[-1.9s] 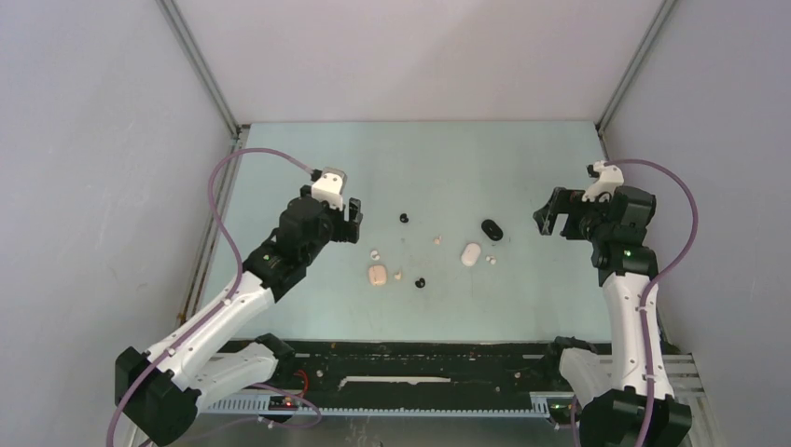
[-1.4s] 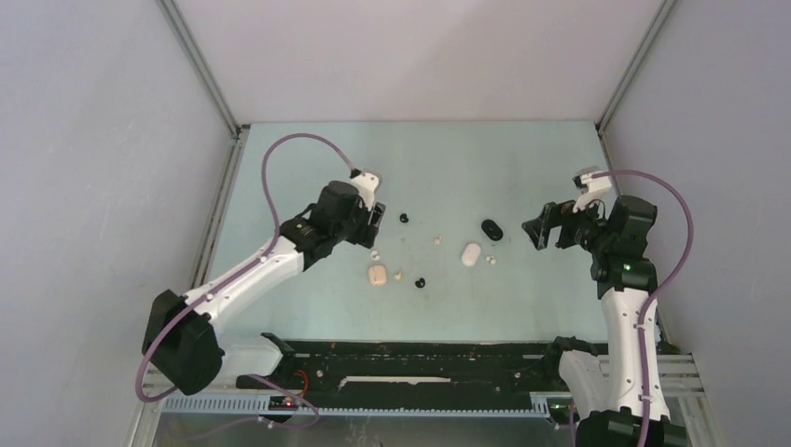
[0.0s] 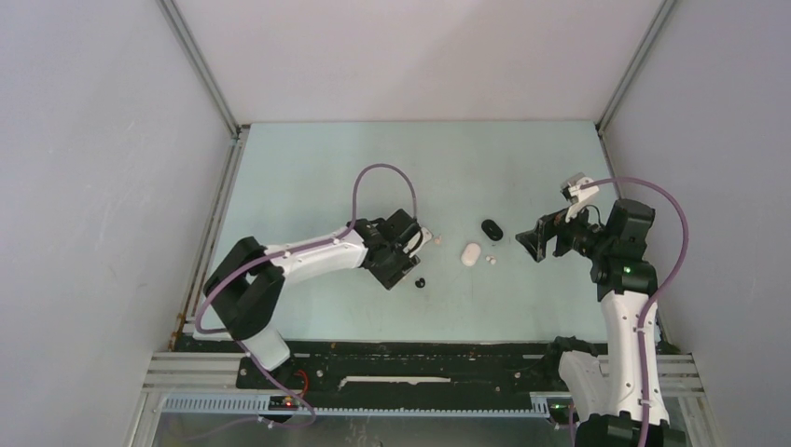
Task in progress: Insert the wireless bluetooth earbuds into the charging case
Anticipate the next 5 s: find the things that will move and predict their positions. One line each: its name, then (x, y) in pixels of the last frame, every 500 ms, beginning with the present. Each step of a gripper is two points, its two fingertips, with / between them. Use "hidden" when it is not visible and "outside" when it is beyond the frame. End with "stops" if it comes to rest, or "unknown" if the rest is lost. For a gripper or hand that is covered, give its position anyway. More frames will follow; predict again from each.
pink charging case: hidden hidden (386, 274) (385, 275) (384, 275) (420, 283) (429, 294) (436, 307) (435, 310) (435, 309) (433, 301)
robot's left gripper: (377, 267)/(390, 282) (326, 238)/(350, 241) (296, 240)/(324, 237) (289, 239)/(319, 235) (290, 238)/(320, 234) (319, 230)/(343, 232) (402, 262)/(410, 289) (423, 278)/(425, 304) (433, 302)/(432, 317) (435, 308)/(434, 316) (426, 300)/(427, 308)
robot's right gripper: (517, 234)/(543, 217) (458, 257)/(470, 234) (399, 276)/(411, 251) (376, 271)/(391, 249) (380, 289)/(390, 271) (400, 285)/(404, 273) (438, 305)/(435, 297) (440, 312)/(435, 306) (441, 316)/(435, 310) (440, 317)/(435, 312) (465, 268)/(463, 257)

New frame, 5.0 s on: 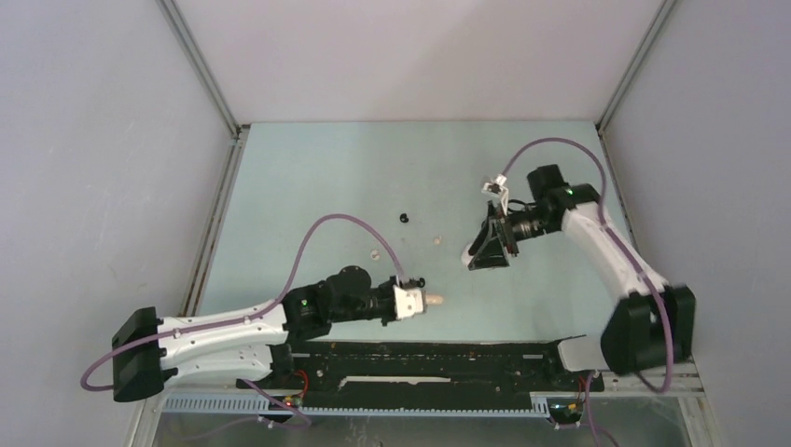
pink charging case: (433, 300) (440, 291) (438, 290) (439, 290) (447, 283) (450, 285) (451, 289) (454, 291) stops
robot's left gripper: (425, 296)/(426, 304) (434, 290)/(435, 297) (433, 289)/(435, 296) (435, 289)/(436, 295) (431, 275)/(437, 296) (442, 287)/(449, 306) (448, 287)/(451, 299) (452, 296)/(452, 297) stops
robot's right gripper: (467, 266)/(467, 254) (456, 280)/(456, 261) (444, 296)/(443, 283) (441, 298)/(439, 288) (448, 289)/(448, 281) (452, 291)/(451, 282) (453, 295)/(451, 286) (454, 301)/(451, 284) (452, 300)/(450, 281) (454, 293)/(453, 275) (468, 276)/(465, 256)

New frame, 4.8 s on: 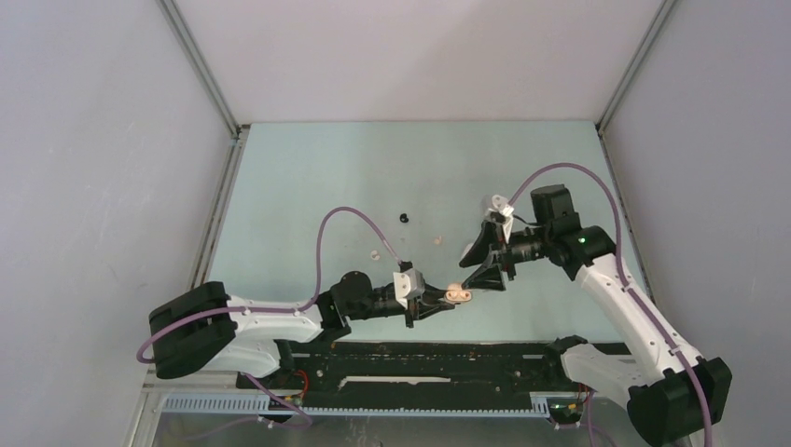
pink charging case: (459, 294) (457, 292) (456, 290) (449, 285) (440, 278) (433, 280) (431, 280) (401, 279) (394, 279) (397, 284) (401, 288)
robot's left gripper: (454, 302)/(454, 302) (452, 300)/(453, 301) (453, 301)/(453, 301) (451, 299)/(452, 300) (440, 287)/(440, 288) (430, 292)/(430, 293) (429, 292)/(429, 292) (401, 291)/(402, 291) (396, 292)/(396, 293) (399, 297)/(399, 298) (400, 300)/(401, 300)
robot's right gripper: (461, 284)/(459, 265) (467, 291)/(464, 266) (461, 294)/(459, 270) (466, 292)/(463, 268) (475, 301)/(469, 276) (472, 311)/(465, 292) (471, 310)/(464, 285) (451, 265)/(453, 248) (425, 255)/(428, 247) (428, 234)/(439, 224) (431, 237)/(444, 228)

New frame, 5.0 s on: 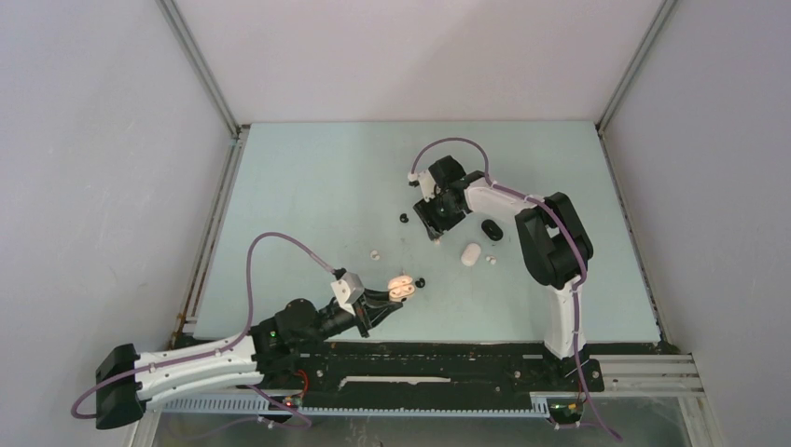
robot's right gripper: (431, 238)/(444, 228) (444, 245)/(456, 236) (432, 248)/(445, 237) (429, 238)/(443, 228) (432, 237)/(446, 228) (442, 239)/(455, 230) (452, 240)/(458, 236) stops

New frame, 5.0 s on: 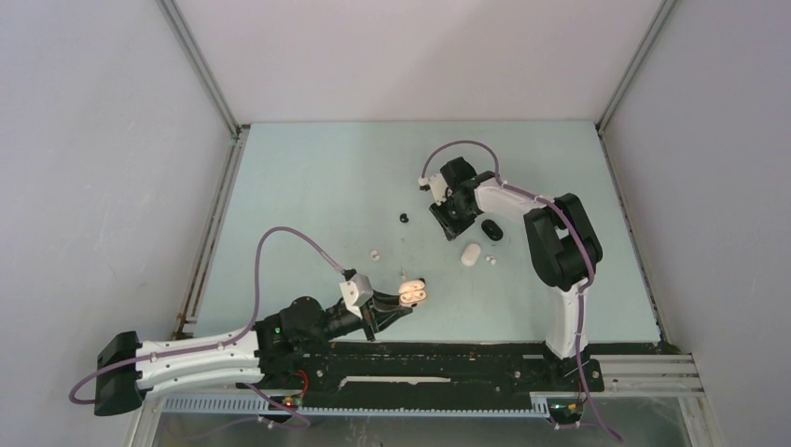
pink charging case: (413, 291) (413, 291) (421, 290) (430, 276) (423, 266) (416, 262) (413, 266) (413, 269) stops
pink earbud: hidden hidden hidden hidden (446, 242) (432, 250) hidden hidden hidden hidden hidden
robot's left gripper: (411, 305)/(411, 305) (411, 305)/(412, 305) (419, 301)/(419, 302) (430, 287)/(430, 288) (426, 274)/(426, 275) (417, 273)/(417, 273) (416, 279)/(416, 279) (415, 280)/(415, 281) stops
robot's right gripper: (450, 238)/(455, 234) (457, 244)/(460, 242) (470, 211)/(473, 207) (487, 196)/(490, 191) (465, 228)/(466, 223) (426, 260)/(425, 256) (412, 270)/(411, 267) (408, 274)/(407, 271) stops

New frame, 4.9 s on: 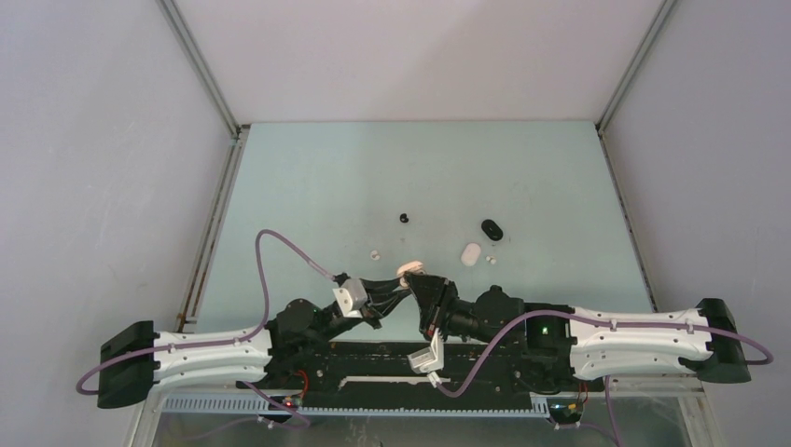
pink charging case: (410, 272) (406, 277) (405, 278) (413, 267) (419, 257) (425, 257) (433, 261) (437, 260) (437, 259) (436, 257) (419, 259)
pink earbud: hidden hidden hidden hidden hidden hidden (435, 264) (440, 263) hidden hidden (409, 263)
robot's left gripper: (412, 285)/(413, 285) (407, 287)/(407, 287) (408, 288)/(408, 288) (411, 280)/(412, 281) (422, 265)/(423, 265) (421, 268)/(422, 268) (431, 271)/(432, 272) (436, 270)/(437, 270) (438, 267)/(439, 268) (437, 268)/(437, 268) (422, 270)/(422, 271)
robot's right gripper: (406, 278)/(404, 275) (413, 278)/(406, 270) (409, 280)/(405, 275) (412, 273)/(409, 269) (466, 232)/(465, 225) (480, 265)/(483, 254) (468, 256)/(470, 250) (449, 259)/(452, 251) (440, 267)/(442, 256) (438, 259)/(438, 258) (457, 261)/(457, 261)

